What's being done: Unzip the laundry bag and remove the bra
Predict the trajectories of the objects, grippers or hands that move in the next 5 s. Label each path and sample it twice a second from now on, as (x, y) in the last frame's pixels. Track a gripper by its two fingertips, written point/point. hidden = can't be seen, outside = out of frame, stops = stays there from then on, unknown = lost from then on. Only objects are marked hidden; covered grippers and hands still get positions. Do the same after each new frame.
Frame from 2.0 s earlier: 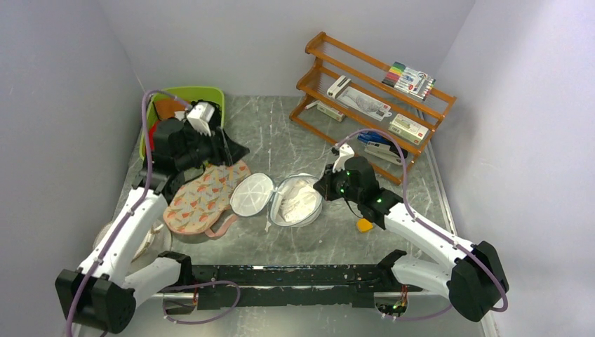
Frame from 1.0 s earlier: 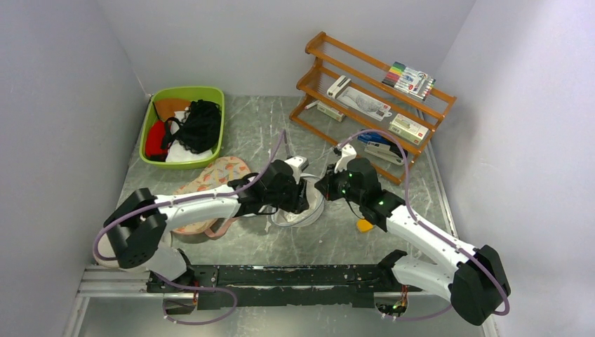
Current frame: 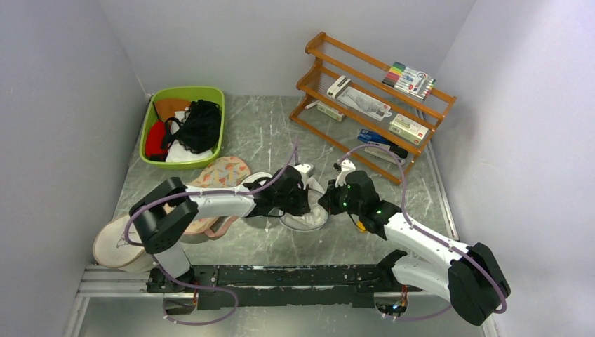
white bra: (307, 205) (311, 198) (315, 192) (318, 183) (296, 187) (267, 178) (228, 164) (227, 167) (196, 144) stops
robot's left gripper: (309, 211)/(309, 211) (310, 204)/(310, 204) (312, 194)/(312, 194) (314, 180)/(314, 180) (294, 161)/(294, 161) (270, 146)/(270, 146) (215, 135)/(215, 135) (209, 119)/(209, 119) (183, 83)/(183, 83) (158, 91)/(158, 91) (185, 115)/(185, 115)

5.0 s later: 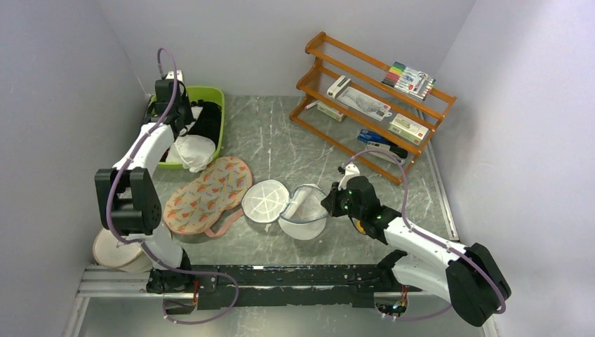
white mesh laundry bag: (287, 209) (288, 208) (288, 208) (288, 207) (289, 207) (291, 204) (291, 204) (292, 204) (292, 204) (292, 202) (291, 194)
robot's left gripper: (186, 116)/(186, 116) (175, 87)/(175, 87) (178, 103)/(178, 103) (185, 125)/(187, 124) (175, 110)/(198, 106) (185, 95)/(209, 91) (241, 157)/(258, 157) (240, 214)/(254, 207) (244, 220)/(254, 212) (252, 211)/(252, 211) (245, 175)/(245, 175)
robot's right gripper: (322, 202)/(323, 201) (323, 199)/(324, 198) (322, 199)/(323, 199) (322, 199)/(322, 199) (323, 197)/(323, 197) (325, 185)/(326, 185) (323, 188)/(332, 186) (319, 193)/(332, 189) (320, 194)/(333, 190) (318, 196)/(330, 193) (318, 191)/(321, 190)

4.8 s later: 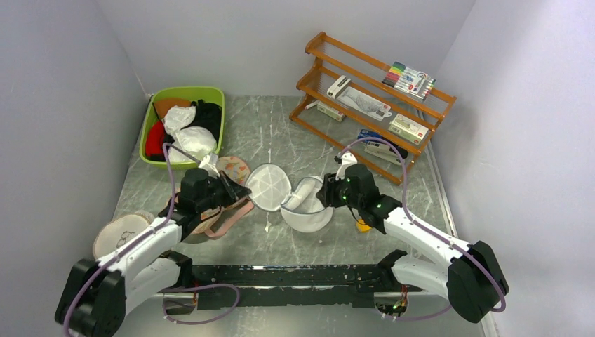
white mesh laundry bag: (292, 197) (290, 186) (296, 187) (306, 194) stops
robot's left gripper: (250, 191)/(250, 191) (243, 163)/(243, 163) (265, 161)/(265, 161) (293, 182)/(293, 182) (307, 197)/(307, 197) (324, 210)/(324, 210) (322, 218)/(322, 218) (307, 202)/(322, 220) (289, 185)/(304, 198) (188, 127)/(212, 122) (139, 93)/(173, 93)
robot's right gripper: (317, 194)/(326, 192) (316, 189)/(318, 188) (316, 188)/(317, 188) (321, 183)/(324, 183) (342, 174)/(356, 174) (370, 168)/(385, 170) (377, 171)/(391, 173) (379, 170)/(393, 172) (367, 170)/(382, 172) (344, 169)/(373, 167) (361, 120)/(395, 118)

